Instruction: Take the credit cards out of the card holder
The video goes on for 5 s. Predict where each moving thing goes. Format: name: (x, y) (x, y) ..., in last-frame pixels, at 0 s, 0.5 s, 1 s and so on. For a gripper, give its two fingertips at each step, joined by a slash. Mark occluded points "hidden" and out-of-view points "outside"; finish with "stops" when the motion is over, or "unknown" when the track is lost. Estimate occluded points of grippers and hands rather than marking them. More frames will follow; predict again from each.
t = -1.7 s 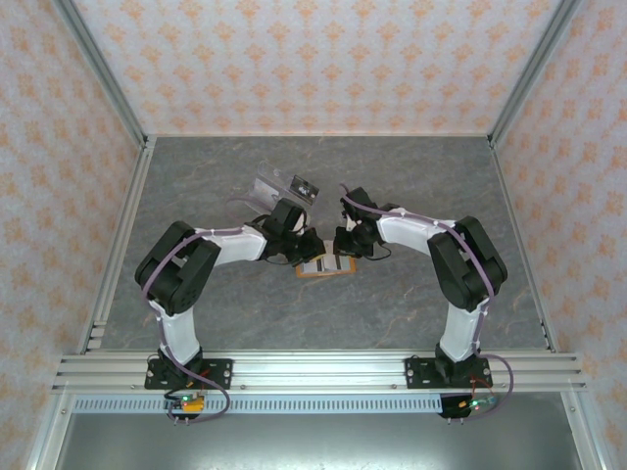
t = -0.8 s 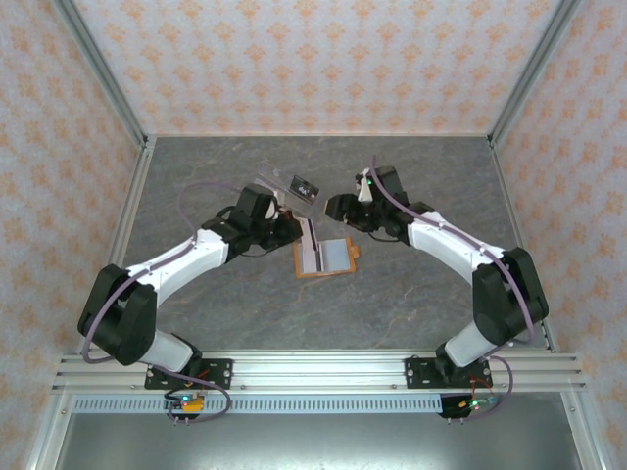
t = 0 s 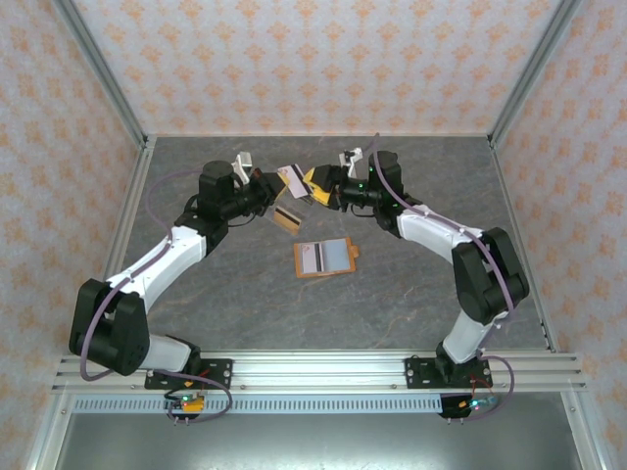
pink card with black stripe: (294, 181) (288, 182) (282, 183) (276, 184) (271, 187) (265, 189) stops
robot's left gripper: (287, 182)/(287, 182) (283, 182)/(283, 182) (270, 198)/(278, 184) (205, 228)/(228, 203) (206, 237)/(230, 213) (209, 242)/(234, 218) (212, 242)/(236, 218) (216, 243)/(240, 220) (246, 242)/(274, 226) (286, 248)/(302, 240) (298, 251)/(305, 247)
robot's right gripper: (305, 179)/(309, 190) (299, 175)/(300, 181) (294, 184)/(294, 184) (279, 188)/(279, 188) (267, 185)/(267, 185) (268, 187)/(268, 187) (264, 185)/(270, 180) (284, 192)/(295, 189) (317, 240)/(326, 242) (320, 242)/(326, 244) (320, 249)/(324, 250)

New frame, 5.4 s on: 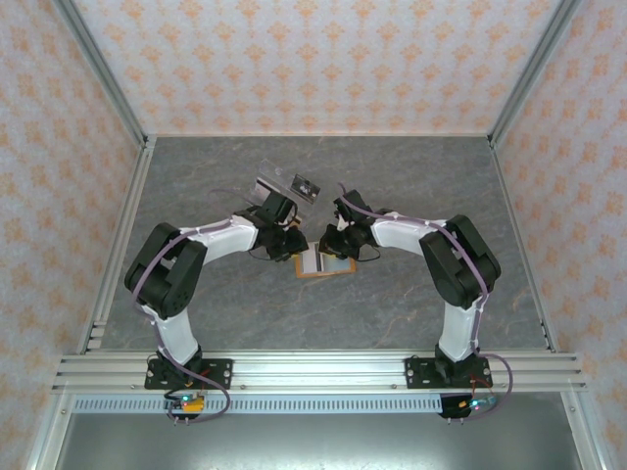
pink card with black stripe: (312, 258) (313, 257) (314, 256) (315, 256) (317, 256) (318, 256) (319, 256) (320, 255) (328, 248) (321, 226) (305, 201)
robot's left gripper: (300, 252)/(305, 250) (300, 254)/(304, 252) (301, 254)/(303, 253) (300, 254)/(303, 253) (300, 252)/(304, 250) (303, 253)/(306, 252) (305, 253)/(306, 253) (305, 254)/(306, 253) (299, 252)/(308, 248) (279, 221)/(295, 208) (298, 203)/(303, 196)
robot's right gripper: (321, 251)/(326, 253) (321, 251)/(325, 253) (321, 249)/(323, 250) (325, 249)/(325, 249) (328, 247)/(328, 247) (329, 248)/(329, 248) (325, 248)/(331, 251) (326, 250)/(326, 251) (338, 241)/(338, 241) (326, 215)/(326, 215) (311, 195)/(311, 195)

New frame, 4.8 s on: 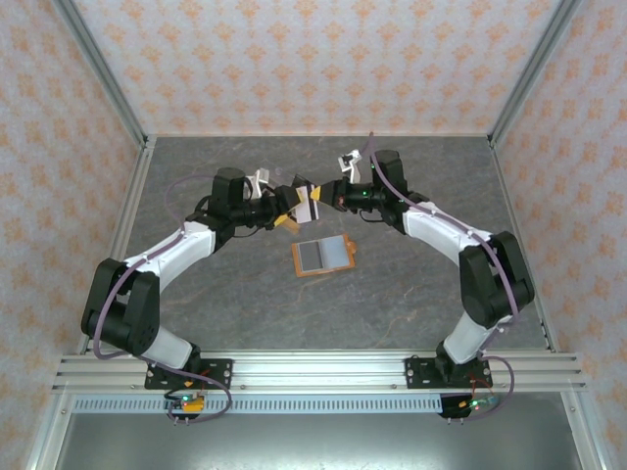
pink card with black stripe: (306, 204) (304, 197) (299, 190) (292, 184) (284, 180) (268, 183) (266, 183) (267, 187) stops
robot's left gripper: (291, 212)/(303, 200) (299, 195)/(300, 194) (294, 187)/(294, 187) (290, 180)/(290, 180) (251, 211)/(267, 190) (215, 243)/(240, 220) stops
robot's right gripper: (313, 196)/(313, 196) (311, 191)/(311, 191) (303, 181)/(307, 189) (303, 185)/(304, 186) (294, 182)/(294, 182) (276, 184)/(276, 184) (270, 181)/(270, 181) (272, 185)/(272, 184) stops

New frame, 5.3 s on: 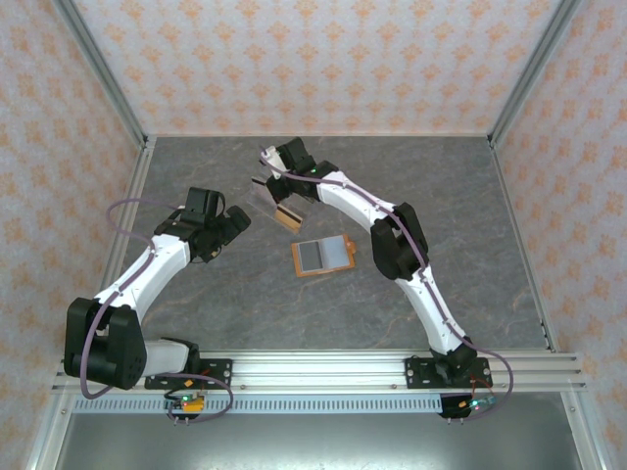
robot's left gripper: (216, 246)/(242, 223) (216, 246)/(242, 223) (220, 247)/(246, 225) (234, 249)/(261, 229) (255, 247)/(282, 228) (257, 248)/(282, 227) (264, 249)/(284, 233) (291, 253)/(301, 247) (301, 251)/(308, 247) (307, 249)/(311, 247) (306, 247)/(309, 246)
robot's right gripper: (270, 187)/(270, 187) (268, 187)/(275, 181) (289, 193)/(306, 188) (318, 239)/(335, 237) (319, 257)/(335, 254) (316, 258)/(333, 253) (323, 256)/(334, 254) (326, 255)/(334, 254) (327, 255)/(333, 254) (326, 255)/(333, 254) (329, 244)/(341, 244)

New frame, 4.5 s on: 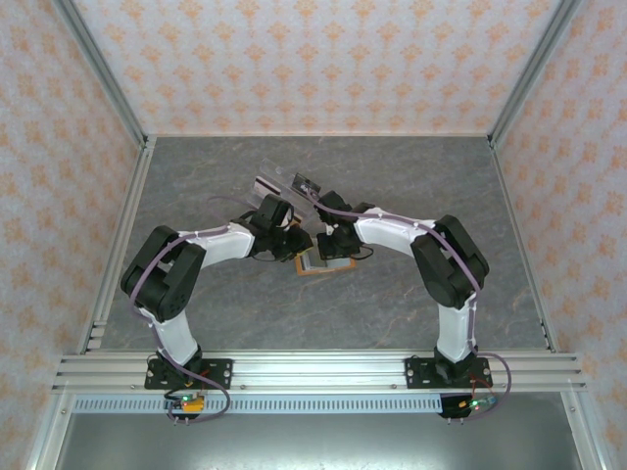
robot's left gripper: (307, 249)/(311, 247) (307, 247)/(309, 246) (325, 243)/(338, 235) (312, 238)/(325, 231) (298, 243)/(311, 236) (311, 249)/(321, 243) (314, 249)/(321, 245) (315, 252)/(321, 248) (319, 251)/(323, 248) stops
robot's right gripper: (326, 255)/(333, 254) (329, 244)/(341, 244) (354, 231)/(366, 233) (348, 231)/(357, 231) (331, 248)/(339, 248) (331, 251)/(342, 251) stops

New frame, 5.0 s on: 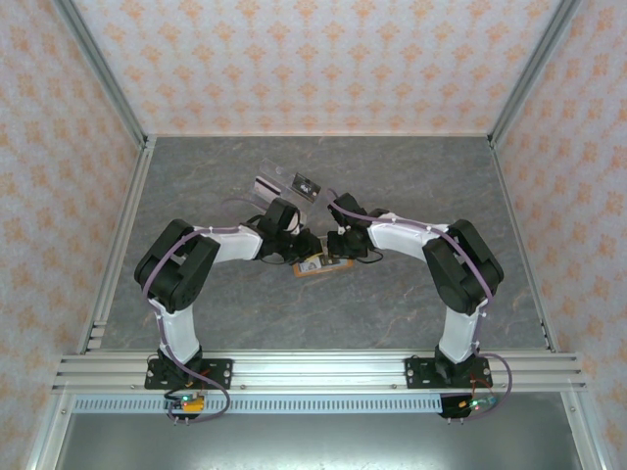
black credit card: (328, 252) (318, 247) (308, 233) (306, 205) (309, 185) (311, 179) (315, 180) (306, 181) (305, 182) stops
robot's left gripper: (320, 254)/(323, 252) (317, 252)/(318, 252) (297, 236)/(297, 236) (301, 207)/(301, 207) (304, 189)/(304, 189) (300, 192)/(304, 186) (244, 220)/(271, 201) (225, 230)/(255, 212) (231, 233)/(261, 215) stops
robot's right gripper: (334, 253)/(339, 253) (334, 253)/(339, 253) (326, 234)/(340, 236) (318, 196)/(330, 206) (316, 184)/(320, 193) (320, 188)/(320, 188) (327, 181)/(327, 181) (315, 181)/(315, 181) (313, 182)/(313, 182) (312, 182)/(314, 180) (310, 180)/(317, 175)

